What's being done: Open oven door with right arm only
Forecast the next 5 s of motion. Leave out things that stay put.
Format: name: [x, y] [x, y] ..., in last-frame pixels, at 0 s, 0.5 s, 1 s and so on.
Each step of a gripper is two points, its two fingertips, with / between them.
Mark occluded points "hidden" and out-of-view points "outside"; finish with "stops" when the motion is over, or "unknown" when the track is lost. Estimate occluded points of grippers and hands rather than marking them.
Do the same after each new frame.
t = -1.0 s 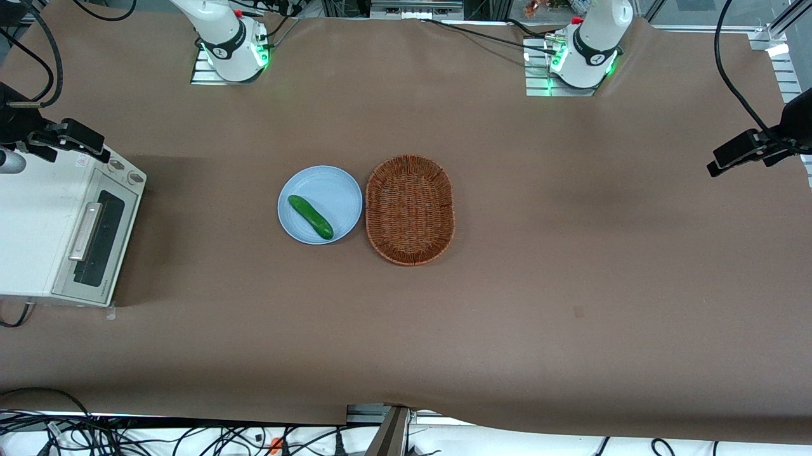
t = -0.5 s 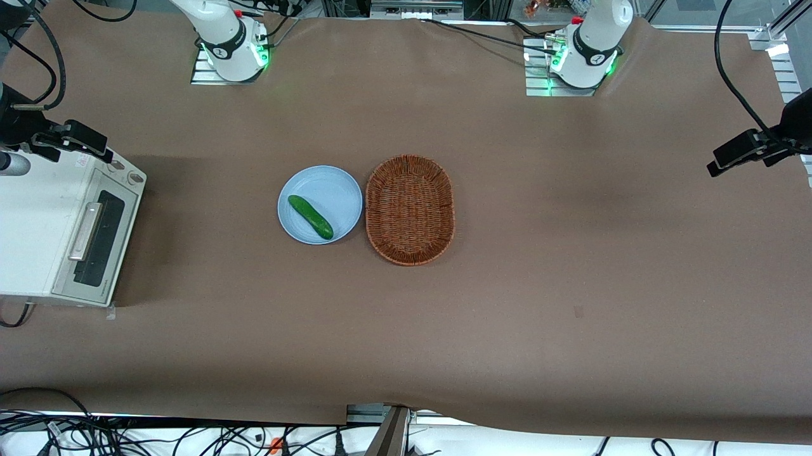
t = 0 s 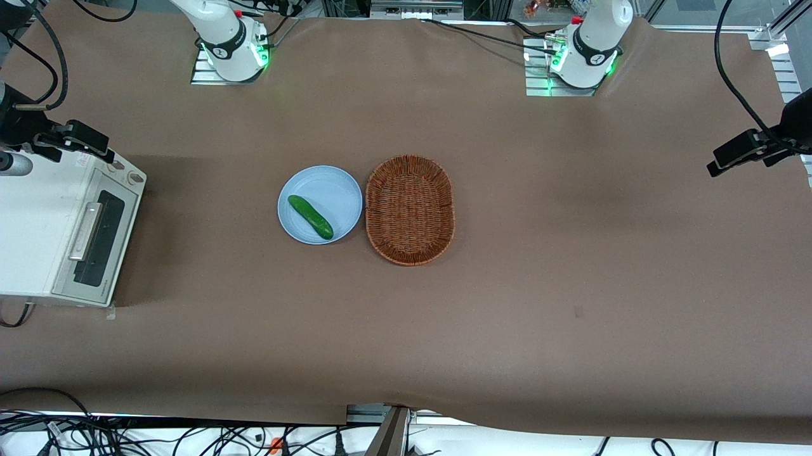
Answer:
oven door with glass window: [98, 237] [98, 237] [98, 237] [98, 237] [98, 237] [98, 237] [98, 237] [98, 237] [98, 237] [104, 237] [118, 237]
gripper: [62, 158]/[110, 159] [66, 158]/[113, 159] [75, 156]/[123, 156] [92, 175]/[135, 176] [90, 196]/[96, 197] [91, 228]/[91, 228] [82, 229]/[83, 229] [82, 228]/[82, 228] [82, 228]/[83, 228] [97, 230]/[97, 230] [122, 234]/[122, 234]

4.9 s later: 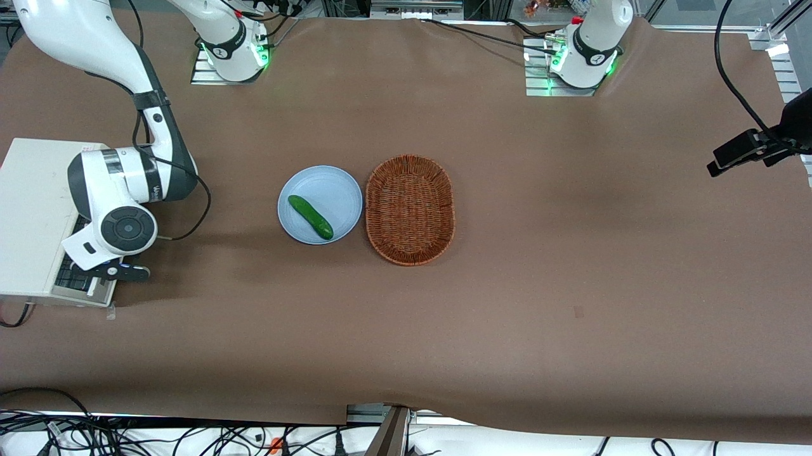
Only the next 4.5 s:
oven door with glass window: [115, 237] [126, 239] [139, 243] [148, 246] [152, 249] stops
gripper: [118, 233]/[119, 233] [141, 239]/[141, 239] [170, 247]/[170, 248] [180, 251]/[180, 251] [194, 246]/[195, 246] [206, 248]/[208, 248] [187, 220]/[202, 221] [102, 179]/[150, 177] [30, 132]/[89, 130] [66, 158]/[117, 158]

